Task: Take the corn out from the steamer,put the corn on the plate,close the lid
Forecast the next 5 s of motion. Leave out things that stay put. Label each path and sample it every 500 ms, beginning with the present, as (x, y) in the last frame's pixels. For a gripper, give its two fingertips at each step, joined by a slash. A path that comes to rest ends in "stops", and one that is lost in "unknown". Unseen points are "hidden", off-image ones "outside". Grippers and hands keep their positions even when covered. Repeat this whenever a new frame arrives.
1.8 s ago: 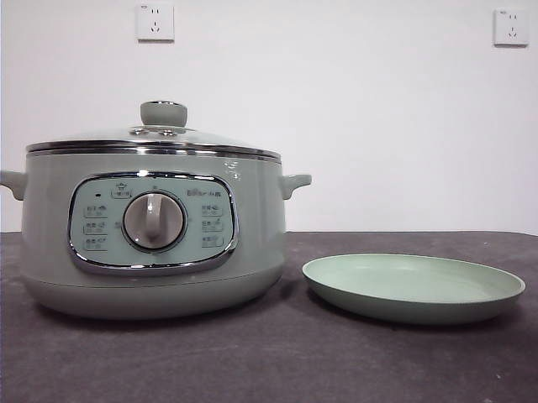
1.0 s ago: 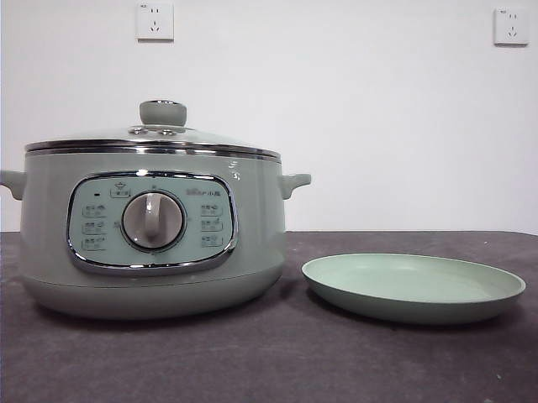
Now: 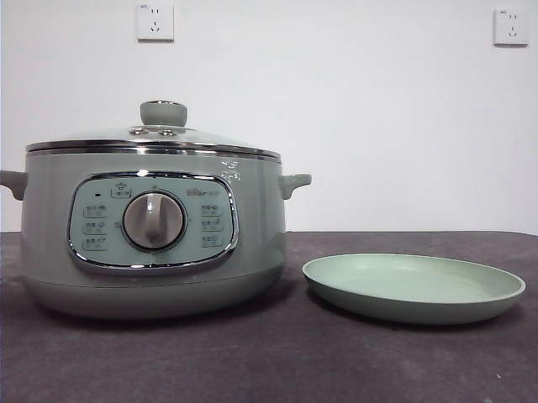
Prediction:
left gripper: outside outside (71, 57)/(119, 13) (107, 87)/(156, 59) (135, 118)/(188, 108) (145, 122)/(190, 120) (143, 118)/(187, 114) outside outside outside outside
right gripper: outside (486, 6)/(489, 10) (493, 21)/(496, 26) (499, 30)/(502, 35) (503, 34)/(506, 39) (503, 35)/(507, 40) (495, 32)/(499, 37) (416, 60)/(420, 65) (226, 41)/(285, 86) (143, 169)/(197, 184) (167, 85)/(213, 73)

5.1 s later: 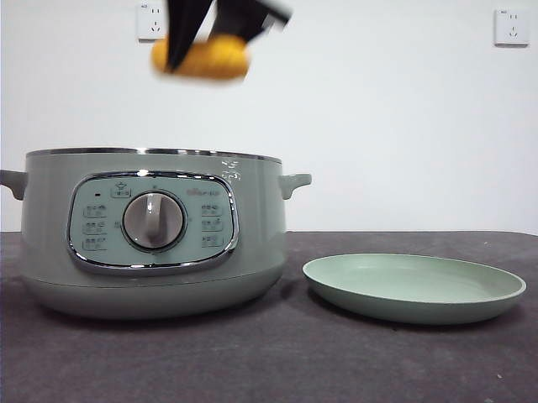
glass steamer lid with knob: hidden hidden (77, 2) (82, 4) (94, 20) (113, 50) (139, 103) (153, 127) (153, 134) stops
yellow corn cob: (201, 58) (395, 34) (395, 203) (400, 268) (402, 276) stops
left gripper: outside outside outside outside outside (97, 26)/(150, 27) (127, 78)/(175, 77) (144, 115)/(190, 112) (145, 123)/(190, 122) (139, 114)/(198, 103) outside
right gripper: (171, 70)/(217, 55) (364, 56)/(401, 31) (365, 219)/(402, 207) (371, 280)/(405, 266) (380, 258)/(440, 253) (412, 134)/(477, 140) (449, 66)/(518, 78) (460, 57)/(530, 71) (461, 58)/(531, 72) (462, 59)/(532, 73) (468, 57)/(518, 66)

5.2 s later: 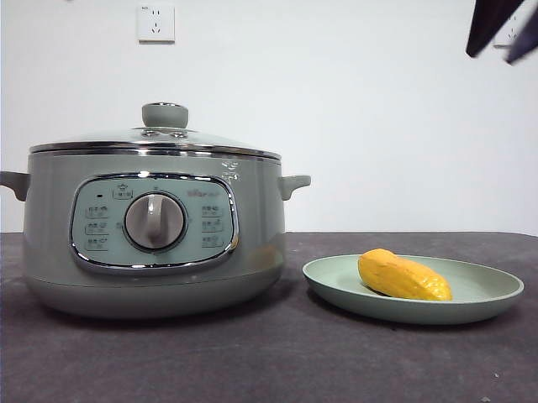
right gripper: (472, 55)/(509, 62) (490, 54)/(495, 56) (502, 58)/(506, 61) (503, 60)/(507, 63) (504, 62)/(508, 65) (504, 63)/(508, 65) (504, 64)/(509, 66) outside outside outside outside

